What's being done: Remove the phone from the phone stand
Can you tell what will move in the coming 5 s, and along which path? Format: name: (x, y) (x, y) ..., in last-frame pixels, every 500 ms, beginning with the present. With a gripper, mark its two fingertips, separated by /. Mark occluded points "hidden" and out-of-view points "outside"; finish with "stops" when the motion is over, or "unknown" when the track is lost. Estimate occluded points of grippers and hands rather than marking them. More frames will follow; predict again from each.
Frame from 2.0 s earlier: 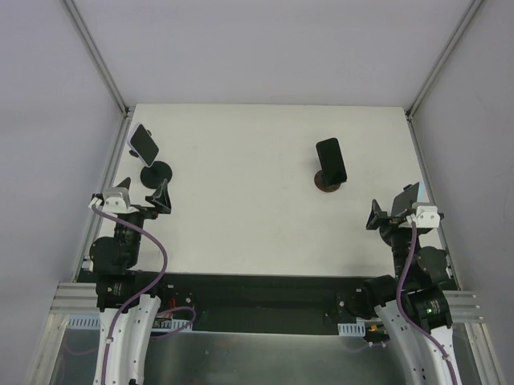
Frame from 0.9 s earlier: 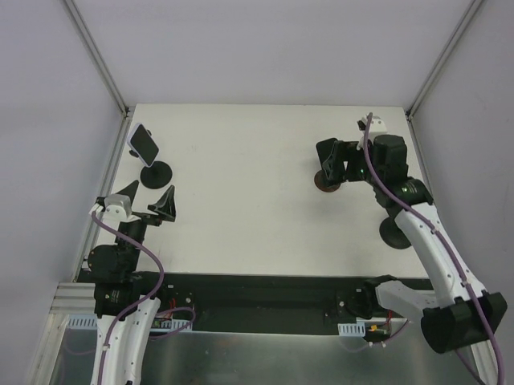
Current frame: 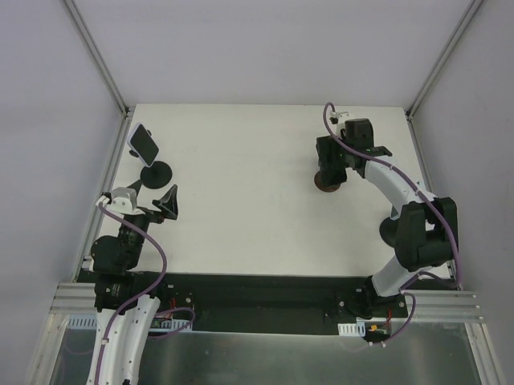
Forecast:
black phone: (331, 162) (331, 162) (332, 162) (320, 172) (299, 189) (278, 206) (269, 215) (268, 219) (267, 221) (229, 208) (212, 199)
robot's left gripper: (141, 179)/(175, 184) (143, 179)/(176, 183) (144, 179)/(177, 183) (147, 178)/(179, 183) (161, 177)/(190, 183) (207, 195)/(227, 197) (238, 202)/(258, 206) (253, 208)/(265, 210) (265, 208)/(267, 208) (217, 195)/(219, 195) (203, 181)/(204, 180)
robot's right gripper: (320, 163)/(345, 158) (318, 166)/(342, 160) (321, 166)/(341, 162) (325, 159)/(345, 154) (305, 163)/(326, 156) (268, 211)/(286, 201) (256, 224)/(273, 215) (256, 227)/(272, 218) (257, 227)/(274, 218) (260, 220)/(282, 209) (264, 221)/(286, 211)

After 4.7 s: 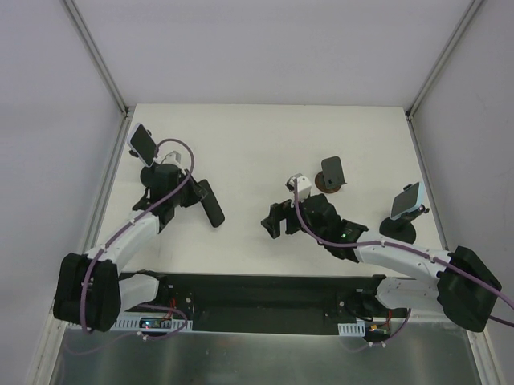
black phone: (210, 203) (213, 195) (216, 187) stops
small phone stand with brown base: (330, 175) (330, 175) (330, 175) (330, 175) (330, 175) hidden hidden hidden (337, 146) stops
robot's left gripper: (204, 192)/(206, 191) (211, 171)/(213, 170) (212, 172)/(220, 169) (205, 176)/(225, 170) (202, 167)/(225, 168) (165, 179)/(194, 184) (150, 184)/(182, 187) (150, 184)/(182, 186) (147, 185)/(179, 185) (134, 176)/(166, 169) (111, 158)/(136, 144)
robot's right gripper: (262, 221)/(283, 210) (266, 222)/(288, 211) (268, 220)/(290, 210) (268, 220)/(290, 210) (282, 213)/(307, 207) (292, 198)/(316, 199) (307, 174)/(329, 184) (318, 152)/(338, 165) (309, 160)/(330, 169) (276, 216)/(295, 212) (272, 225)/(290, 218)

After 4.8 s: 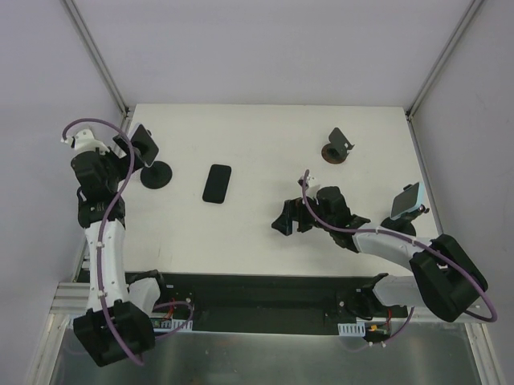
lavender phone: (143, 145) (145, 144) (148, 144) (154, 148) (169, 155) (209, 176) (263, 206) (279, 199) (279, 200) hidden hidden
black clamp phone stand with round base: (151, 163) (153, 161) (155, 160) (160, 165) (173, 173) (210, 192) (261, 223) (274, 214) stops
robot's left gripper: (111, 163)/(138, 149) (124, 140)/(146, 134) (137, 135)/(141, 135) (145, 141)/(148, 141) (156, 147)/(158, 147) (194, 158)/(196, 159) (261, 197)/(263, 198) (277, 188)/(279, 189) (271, 174)/(293, 187) (235, 169)/(259, 176) (212, 193)/(235, 198)
robot's right gripper: (272, 224)/(290, 217) (271, 229)/(288, 222) (265, 230)/(281, 223) (265, 231)/(280, 224) (265, 228)/(280, 220) (271, 222)/(287, 213) (292, 217)/(311, 205) (301, 221)/(322, 209) (302, 218)/(325, 205) (293, 215)/(317, 198) (270, 209)/(297, 192)

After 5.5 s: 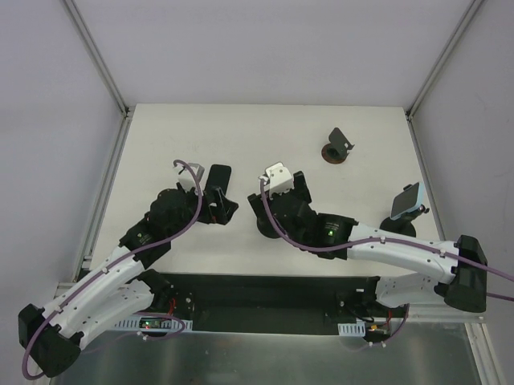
lavender phone: hidden hidden (282, 198) (283, 198) (283, 198) (284, 199) (284, 200) (284, 200) (288, 200) (294, 200) (293, 200)
robot's left gripper: (213, 199)/(237, 204) (230, 205)/(251, 216) (247, 208)/(264, 226) (258, 198)/(274, 216) (275, 203)/(280, 208) (279, 205)/(283, 211) (279, 206)/(283, 211) (275, 203)/(279, 208) (272, 206)/(277, 210) (254, 215)/(255, 216) (269, 203)/(280, 216)
robot's right gripper: (259, 199)/(288, 184) (270, 194)/(284, 187) (282, 198)/(284, 197) (282, 199)/(284, 197) (282, 200)/(284, 198) (281, 199)/(291, 193) (280, 192)/(287, 189) (281, 195)/(284, 193) (285, 197)/(287, 196) (296, 195)/(298, 194) (294, 195)/(296, 194)

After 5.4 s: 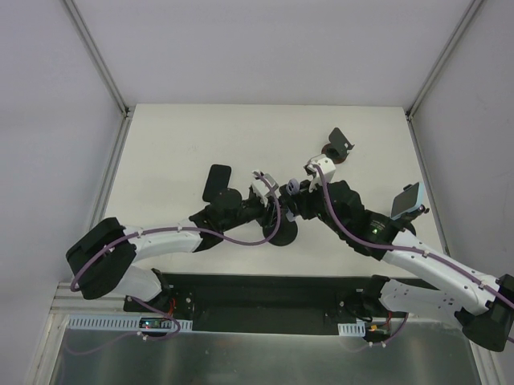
lavender phone: (293, 200) (291, 199) (285, 200) (281, 201) (277, 200) (274, 200) (276, 200) (280, 200) (286, 198) (291, 197) (311, 189)
black clamp phone stand with round base: (282, 216) (280, 216) (274, 218) (270, 221) (267, 222) (263, 222) (264, 222) (264, 221) (266, 221) (266, 221) (263, 210)
robot's left gripper: (281, 200)/(287, 208) (284, 203)/(285, 204) (273, 204)/(275, 206) (269, 206)/(272, 208) (267, 208)/(269, 210) (262, 208)/(264, 210) (263, 209)/(265, 211) (265, 207)/(268, 209) (265, 207)/(268, 209) (265, 207)/(268, 208) (252, 194)/(255, 194)
robot's right gripper: (293, 195)/(295, 194) (292, 195)/(294, 194) (287, 199)/(290, 198) (285, 202)/(287, 200) (282, 205)/(284, 203) (278, 206)/(280, 204) (280, 205)/(282, 203) (285, 203)/(287, 201) (292, 203)/(294, 201) (299, 203)/(302, 201) (321, 196)/(323, 194)

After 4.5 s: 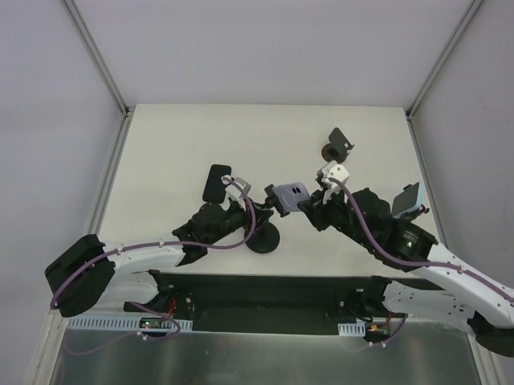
lavender phone: (291, 197) (311, 189) (313, 192) (319, 193) (318, 194) (316, 195) (312, 200) (306, 204) (293, 202) (292, 203) (295, 208)
black clamp phone stand with round base: (266, 221) (263, 210) (260, 205) (270, 168) (287, 153) (302, 144) (309, 140) stops
robot's left gripper: (265, 207)/(268, 208) (252, 194)/(255, 194) (255, 188)/(258, 189) (274, 150)/(277, 151) (311, 128)/(313, 130) (307, 126)/(319, 137) (273, 119)/(295, 136) (250, 170)/(274, 191) (270, 202)/(288, 228) (282, 197)/(298, 217) (290, 207)/(292, 209)
robot's right gripper: (300, 202)/(302, 201) (321, 196)/(323, 194) (321, 199)/(324, 198) (328, 201)/(330, 200) (328, 201)/(331, 199) (325, 201)/(328, 200) (318, 206)/(321, 205) (312, 208)/(314, 208) (299, 205)/(301, 205) stops

